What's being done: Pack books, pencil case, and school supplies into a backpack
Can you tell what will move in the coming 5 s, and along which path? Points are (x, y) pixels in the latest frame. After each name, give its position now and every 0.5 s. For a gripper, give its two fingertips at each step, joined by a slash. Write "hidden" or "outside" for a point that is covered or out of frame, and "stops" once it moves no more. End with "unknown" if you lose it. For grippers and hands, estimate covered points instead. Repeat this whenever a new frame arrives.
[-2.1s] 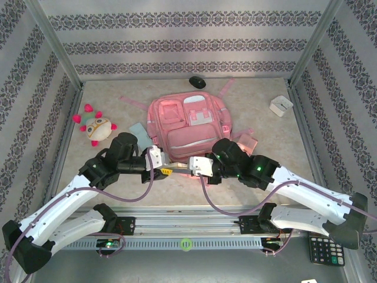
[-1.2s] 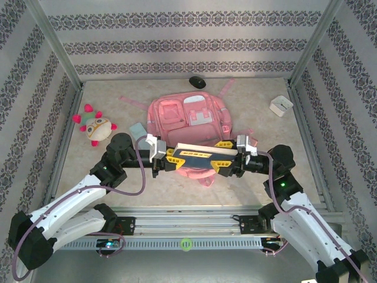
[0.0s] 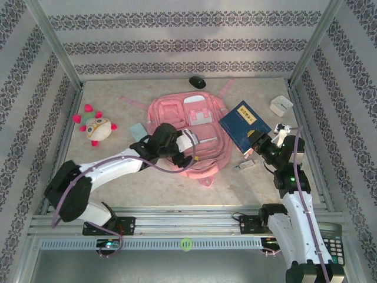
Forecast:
dark blue book: (244, 127) (244, 129) (249, 137) (251, 146) (229, 148) (204, 141) (198, 133) (200, 131) hidden hidden hidden
robot's left gripper: (190, 140)/(198, 157) (190, 137)/(197, 155) (193, 133)/(193, 133) (196, 119)/(196, 119) (196, 110)/(196, 110) (198, 110)/(198, 110) (196, 109)/(196, 109) (195, 109)/(195, 109) stops
robot's right gripper: (250, 132)/(250, 133) (250, 134)/(251, 135) (254, 145)/(255, 146) (248, 151)/(249, 153) (234, 153)/(235, 154) (203, 141)/(204, 142) (196, 130)/(197, 131) (201, 127)/(203, 136) (203, 141)/(204, 144) (202, 130)/(202, 132) (196, 127)/(199, 136)

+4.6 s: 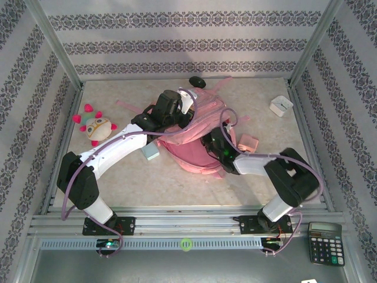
pink backpack: (191, 129) (191, 129) (191, 129) (190, 129) (191, 128) (191, 128) (192, 127) (192, 125) (193, 123) (194, 120) (194, 120)
robot's left gripper: (193, 110)/(193, 110) (193, 110)/(193, 110) (193, 112)/(193, 112) (185, 119)/(199, 130) (138, 121)/(156, 122) (140, 134)/(156, 134) (150, 139)/(163, 139) (150, 138)/(163, 138) (149, 137)/(162, 137) (157, 142)/(167, 146) (168, 147)/(176, 151)
robot's right gripper: (200, 128)/(201, 129) (196, 127)/(200, 137) (207, 140)/(212, 150) (216, 136)/(228, 141) (183, 170)/(187, 155) (187, 156)/(187, 156) (196, 145)/(196, 140) (205, 177)/(202, 157) (200, 158)/(200, 157) (210, 136)/(210, 135) (209, 136)/(209, 135)

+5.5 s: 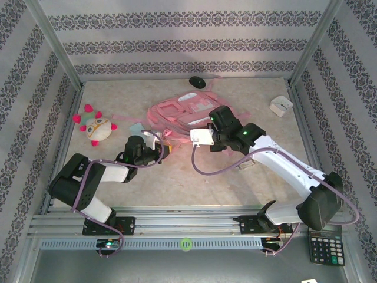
pink backpack: (193, 120) (191, 118) (192, 118) (191, 121) (190, 124) (191, 126) (193, 126) (196, 126) (199, 126) stops
light blue pencil case: (143, 141) (143, 141) (143, 141) hidden hidden hidden (142, 146) stops
robot's left gripper: (172, 146)/(172, 146) (185, 152)/(185, 152) (198, 156)/(198, 156) (182, 146)/(188, 163) (172, 141)/(175, 163) (174, 136)/(174, 157) (178, 145)/(178, 146) (182, 144)/(183, 146) (186, 144)/(186, 146) stops
robot's right gripper: (207, 136)/(207, 135) (200, 134)/(200, 133) (198, 137)/(198, 137) (201, 144)/(202, 143) (201, 147)/(201, 146) (206, 152)/(206, 151) (208, 150)/(208, 149) (213, 149)/(222, 139) (196, 162)/(205, 160) (189, 152)/(199, 152) (193, 146)/(198, 146)

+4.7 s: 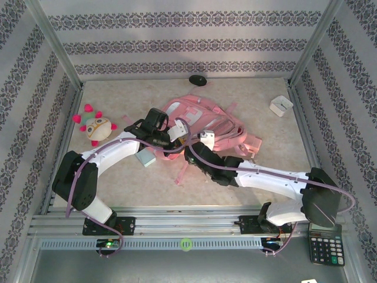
pink backpack: (200, 126) (200, 126) (200, 126) (197, 125) (192, 126) (187, 129) (182, 132) (180, 133) (179, 135) stops
robot's left gripper: (186, 146)/(187, 147) (187, 145)/(187, 146) (187, 145)/(187, 146) (185, 142)/(185, 144) (180, 143)/(181, 147) (190, 150)/(191, 168) (186, 157)/(186, 160) (190, 153)/(191, 171) (193, 163)/(193, 167) (180, 154)/(181, 169) (188, 170)/(188, 170)
robot's right gripper: (190, 147)/(199, 148) (195, 146)/(196, 146) (195, 146)/(197, 146) (201, 145)/(201, 145) (205, 153)/(206, 152) (198, 166)/(198, 166) (209, 163)/(209, 163) (204, 169)/(205, 169) (208, 165)/(208, 165) (203, 170)/(203, 170) (199, 173)/(199, 173)

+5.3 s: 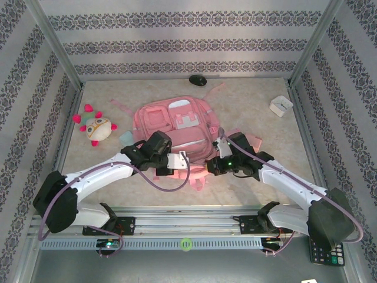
pink backpack: (177, 137) (177, 142) (176, 142) (176, 142) (176, 142) (175, 143) (173, 144) (172, 145) (172, 145) (181, 145) (190, 146)
robot's left gripper: (179, 164)/(179, 164) (188, 160)/(188, 178) (186, 170)/(186, 170) (174, 159)/(176, 178) (187, 161)/(191, 174) (184, 170)/(184, 170) (180, 172)/(180, 172) (178, 162)/(180, 179) (144, 139)/(162, 145) (152, 152)/(165, 154) (165, 156)/(178, 157)
robot's right gripper: (206, 168)/(207, 168) (195, 178)/(195, 178) (205, 169)/(205, 169) (198, 173)/(198, 173) (198, 173)/(198, 173) (210, 157)/(210, 157) (220, 141)/(220, 141) (219, 133)/(225, 135) (201, 156)/(210, 156) (203, 165)/(210, 166) (216, 165)/(223, 167)

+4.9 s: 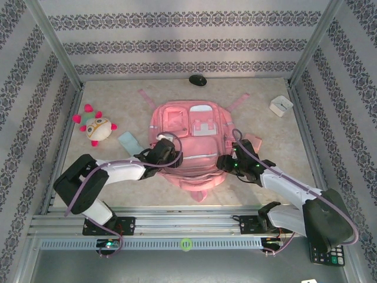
pink backpack: (191, 144) (183, 150) (179, 152) (179, 152) (178, 151) (177, 151) (178, 153) (178, 153) (178, 153) (177, 152) (176, 149)
light blue pencil case: (135, 149) (129, 151) stops
robot's left gripper: (169, 154)/(181, 156) (150, 163)/(165, 163) (163, 151)/(176, 161) (185, 159)/(188, 178) (190, 164)/(191, 171) (183, 161)/(183, 162) (183, 162)/(183, 162) (183, 161)/(183, 161) (183, 161)/(183, 162) (181, 158)/(181, 158) (181, 154)/(181, 155)
robot's right gripper: (219, 163)/(226, 165) (204, 173)/(212, 174) (224, 153)/(233, 156) (221, 158)/(229, 161) (221, 157)/(228, 159) (221, 152)/(229, 148) (218, 149)/(220, 139) (213, 146)/(212, 136) (210, 147)/(209, 140) (211, 144)/(211, 144) (212, 146)/(212, 146)

